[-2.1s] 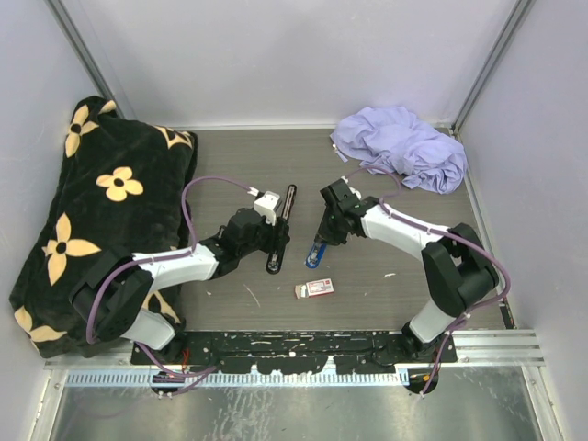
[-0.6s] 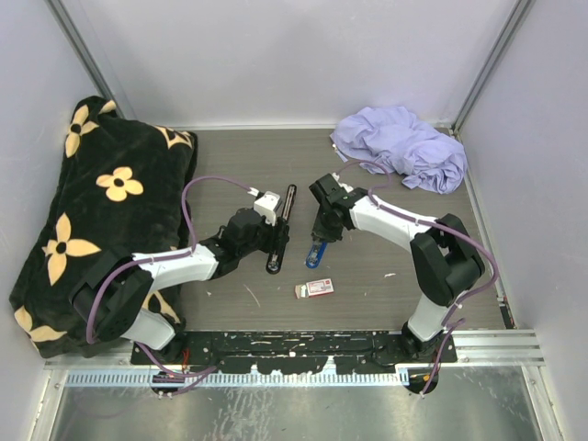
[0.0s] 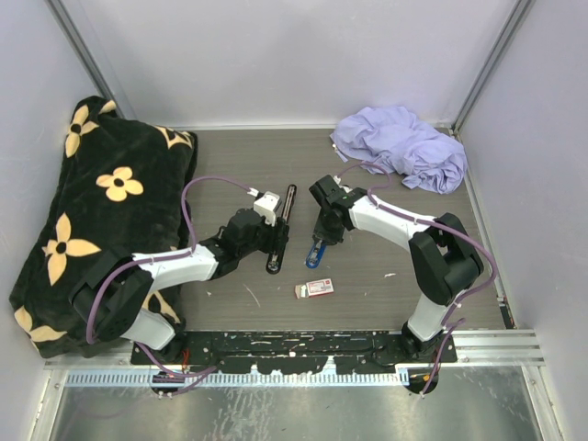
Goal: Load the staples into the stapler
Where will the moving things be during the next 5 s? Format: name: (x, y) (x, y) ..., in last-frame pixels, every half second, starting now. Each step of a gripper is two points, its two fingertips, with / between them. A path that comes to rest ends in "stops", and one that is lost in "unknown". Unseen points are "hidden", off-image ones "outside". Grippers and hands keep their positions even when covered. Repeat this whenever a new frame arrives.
robot's left gripper: (274, 231)/(287, 237) (274, 230)/(287, 236) (274, 230)/(287, 236) (273, 230)/(286, 236) (273, 230)/(286, 236) (274, 232)/(287, 238) (308, 238)/(321, 240) (311, 241)/(322, 239) stops
robot's right gripper: (317, 242)/(322, 244) (317, 242)/(322, 244) (318, 242)/(322, 244) (318, 242)/(322, 244) (316, 241)/(323, 244) (318, 237)/(327, 241) (342, 215)/(356, 221) stops

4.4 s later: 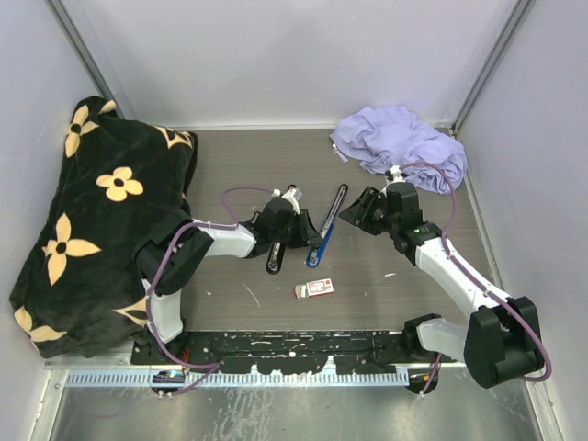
robot's left gripper: (317, 242)/(323, 241) (316, 242)/(323, 240) (313, 242)/(321, 240) (313, 242)/(319, 240) (313, 242)/(318, 241) (312, 241)/(315, 241) (323, 240)/(327, 240) (345, 262)/(347, 264) (345, 268)/(348, 273) (331, 257)/(343, 275) (260, 205)/(281, 211)
robot's right gripper: (341, 215)/(352, 220) (341, 217)/(352, 222) (341, 217)/(351, 223) (341, 218)/(351, 223) (341, 218)/(352, 223) (342, 219)/(353, 224) (349, 219)/(360, 225) (370, 216)/(383, 221) (372, 224)/(385, 229) (372, 229)/(386, 233) (347, 254)/(362, 252)

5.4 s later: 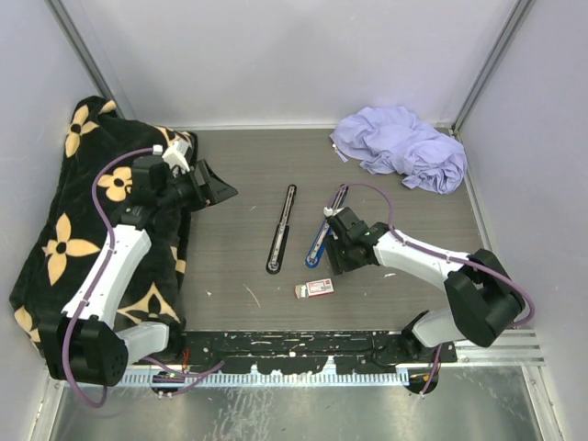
blue stapler: (327, 226) (327, 226) (327, 226) (327, 226) (327, 226) (327, 226) (327, 226) (330, 230) (334, 236) stops
robot's left gripper: (219, 197)/(237, 191) (213, 198)/(233, 194) (211, 200)/(231, 196) (210, 201)/(230, 197) (228, 214)/(248, 213) (294, 244)/(314, 251) (315, 239)/(329, 247) (315, 246)/(319, 250) (305, 249)/(316, 262) (277, 221)/(295, 234) (241, 207)/(262, 212)
robot's right gripper: (336, 270)/(351, 265) (338, 270)/(349, 266) (339, 270)/(349, 268) (341, 272)/(349, 270) (344, 270)/(351, 268) (359, 246)/(367, 246) (362, 241)/(369, 241) (360, 241)/(368, 242) (352, 236)/(359, 235) (325, 235)/(331, 234) (319, 240)/(325, 237)

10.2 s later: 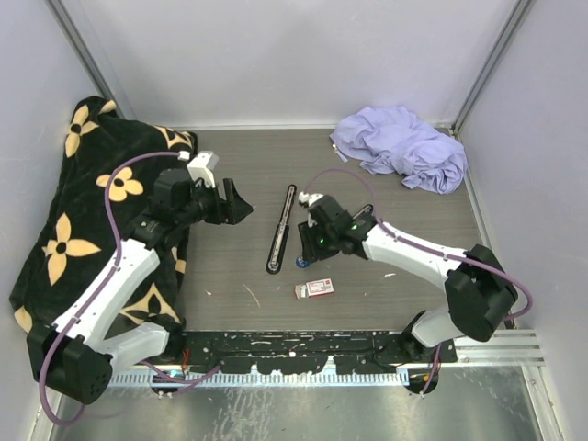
robot's left gripper: (231, 205)/(252, 208) (223, 208)/(245, 211) (221, 214)/(243, 217) stops
robot's right gripper: (305, 257)/(315, 253) (303, 283)/(310, 278) (303, 289)/(308, 282) (298, 288)/(306, 285) (300, 293)/(307, 292) (301, 292)/(307, 291) (301, 294)/(307, 293) stops

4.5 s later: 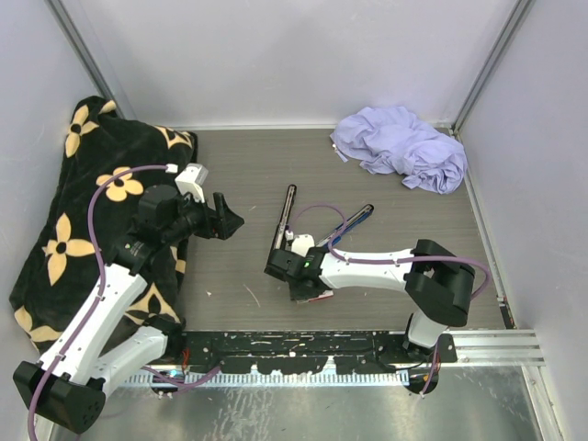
robot's right gripper: (299, 295)/(305, 294) (301, 297)/(307, 296) (300, 298)/(306, 297) (299, 292)/(304, 291) (332, 265)/(337, 265) (345, 264)/(350, 265) (339, 263)/(351, 267) (332, 263)/(340, 265) (330, 257)/(342, 255) (326, 259)/(337, 255) (326, 260)/(338, 257)

